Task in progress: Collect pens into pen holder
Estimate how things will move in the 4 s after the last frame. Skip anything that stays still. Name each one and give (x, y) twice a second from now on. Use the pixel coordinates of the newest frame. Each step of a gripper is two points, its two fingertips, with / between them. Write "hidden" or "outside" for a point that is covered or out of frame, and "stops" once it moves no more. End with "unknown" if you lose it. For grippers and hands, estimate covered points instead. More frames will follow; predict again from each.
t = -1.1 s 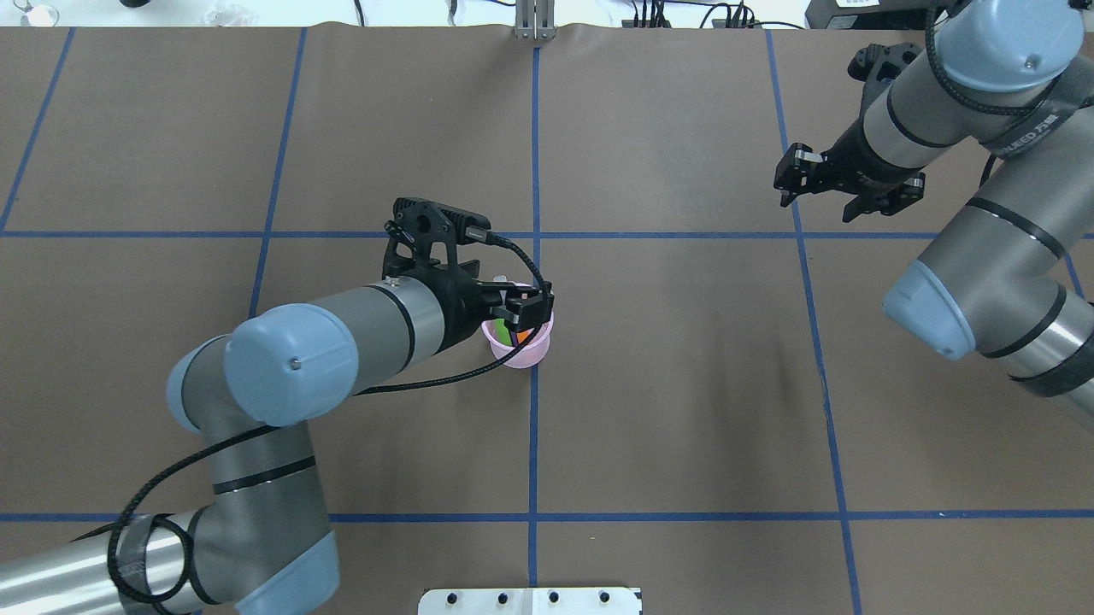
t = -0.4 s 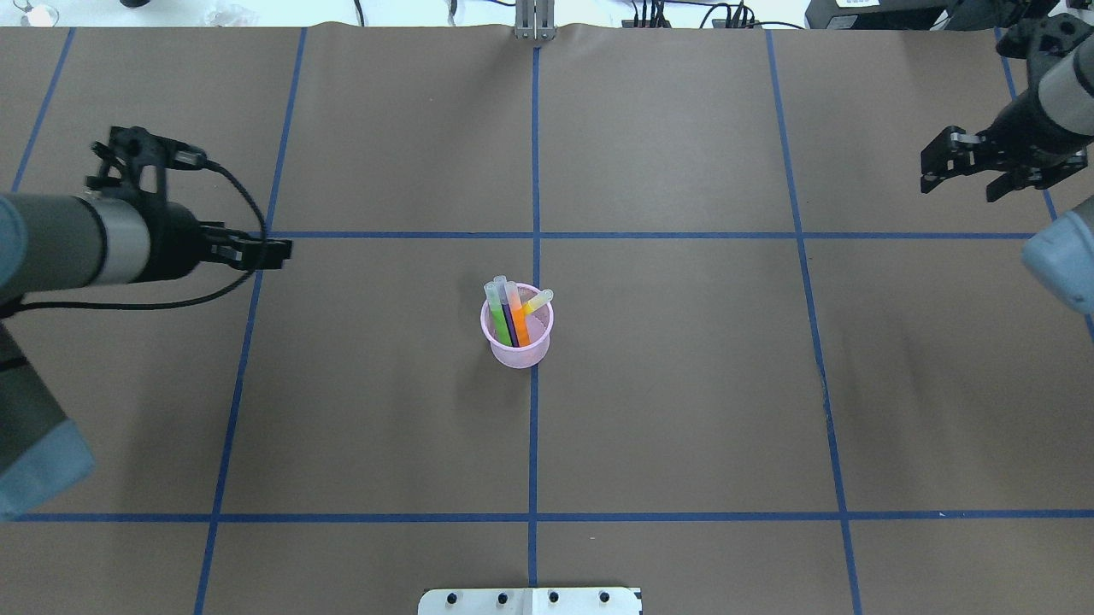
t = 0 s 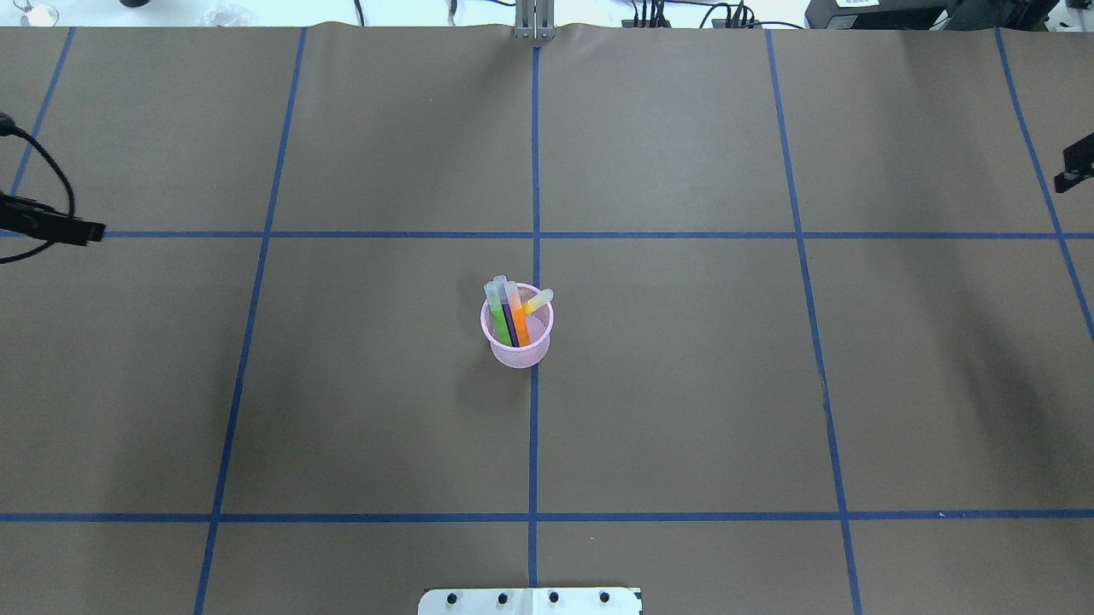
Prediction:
robot's left gripper: (41, 211)/(105, 234) outside outside outside outside outside outside outside outside
robot's right gripper: (1057, 187)/outside outside outside outside outside outside outside outside outside

